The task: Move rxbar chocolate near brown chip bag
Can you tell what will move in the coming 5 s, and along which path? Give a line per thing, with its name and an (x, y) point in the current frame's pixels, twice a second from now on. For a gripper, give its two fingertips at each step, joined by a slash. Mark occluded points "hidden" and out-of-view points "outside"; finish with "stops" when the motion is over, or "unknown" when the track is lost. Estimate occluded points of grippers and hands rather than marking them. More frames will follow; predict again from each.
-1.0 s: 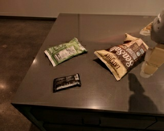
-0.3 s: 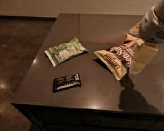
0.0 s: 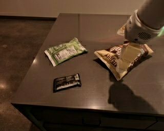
black chocolate rxbar: (67, 83) (67, 83) (67, 83) (67, 83) (67, 83) (67, 83) (67, 82) (67, 81) (67, 80) (73, 74) (80, 63)
robot gripper: (120, 71)/(118, 33) (106, 75)/(102, 39) (95, 85)/(90, 47) (86, 93)/(80, 54) (79, 98)/(72, 60) (78, 99)/(70, 62) (76, 96)/(70, 66) (75, 90)/(71, 69) (74, 84)/(72, 73) (80, 79)/(78, 68) (86, 68)/(85, 59)

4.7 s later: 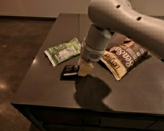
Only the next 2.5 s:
black chocolate rxbar: (75, 71) (83, 59) (90, 50) (98, 44) (104, 42) (106, 44)
robot gripper: (81, 76)/(80, 66) (88, 65)/(87, 55) (95, 55)/(95, 46) (102, 49)/(101, 40) (107, 46)/(106, 38) (109, 48)/(109, 40)

